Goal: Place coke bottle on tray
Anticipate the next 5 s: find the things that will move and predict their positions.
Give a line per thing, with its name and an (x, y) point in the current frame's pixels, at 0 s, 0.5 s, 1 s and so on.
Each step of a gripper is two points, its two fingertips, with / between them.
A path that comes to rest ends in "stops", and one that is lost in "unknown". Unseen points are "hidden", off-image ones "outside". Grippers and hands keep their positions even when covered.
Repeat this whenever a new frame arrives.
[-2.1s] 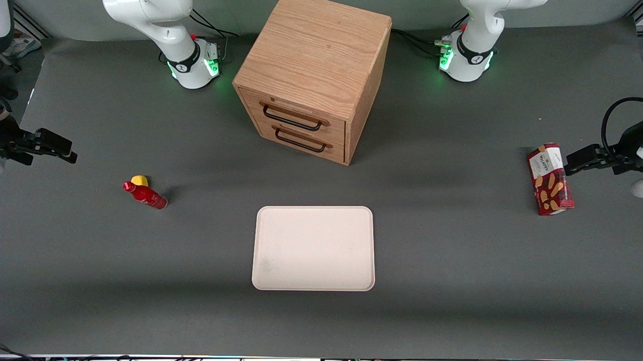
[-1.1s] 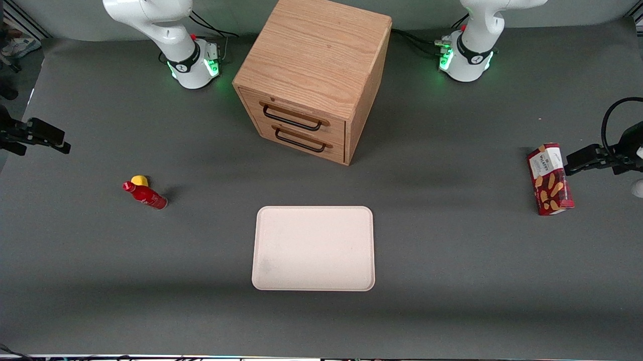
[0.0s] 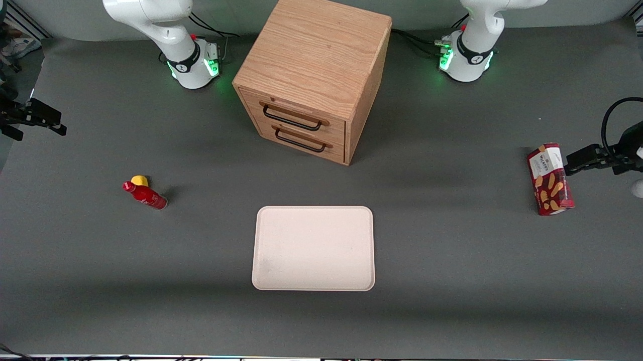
red coke bottle: (148, 197) (148, 197) (148, 197) (148, 197) (148, 197) (148, 197) (148, 197) (135, 193) (111, 182) (90, 172) (88, 167)
left gripper: (64, 133)/(66, 127) (92, 155)/(93, 149) (120, 174)/(121, 168) (135, 184)/(136, 177) (137, 187)/(139, 180) (140, 189)/(142, 182) (135, 190)/(137, 185) (120, 187)/(122, 182) (92, 177)/(94, 172) (68, 164)/(70, 159) (65, 158)/(67, 153)

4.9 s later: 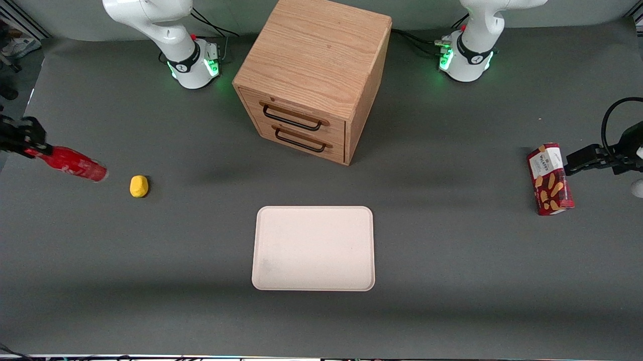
red coke bottle: (72, 162) (165, 187) (243, 194) (258, 212) (260, 224) (262, 235) (264, 245) stops
left gripper: (48, 153)/(50, 148) (149, 183)/(150, 177) (236, 191)/(239, 185) (252, 209)/(255, 203) (258, 222)/(261, 216) (264, 236)/(266, 230) (269, 247)/(271, 241) (270, 248)/(273, 240) (271, 248)/(274, 239) (258, 229)/(262, 221) (218, 185)/(221, 177)

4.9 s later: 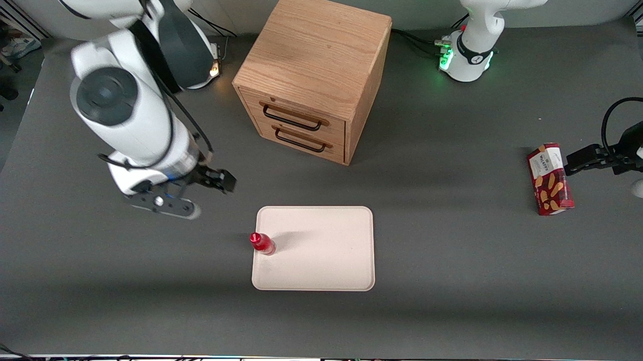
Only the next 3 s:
left gripper: (231, 192)/(235, 183) (154, 157)/(157, 148) (98, 151)/(100, 143) (93, 156)/(95, 149) (74, 155)/(76, 148) stops

